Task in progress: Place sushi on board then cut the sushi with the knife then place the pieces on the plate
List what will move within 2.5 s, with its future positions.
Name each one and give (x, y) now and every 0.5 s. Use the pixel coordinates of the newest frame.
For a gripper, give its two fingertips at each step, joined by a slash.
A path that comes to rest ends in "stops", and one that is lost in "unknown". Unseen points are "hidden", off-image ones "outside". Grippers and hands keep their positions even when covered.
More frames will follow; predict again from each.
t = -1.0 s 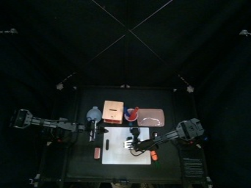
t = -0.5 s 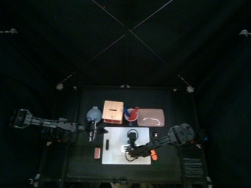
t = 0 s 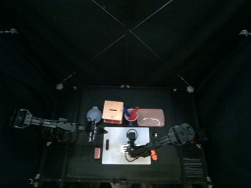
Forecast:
right gripper: (127, 150)/(128, 144) (127, 150)/(127, 144) (141, 132)/(137, 127) (146, 118)/(140, 114) (143, 110)/(137, 106) (137, 108)/(132, 105)

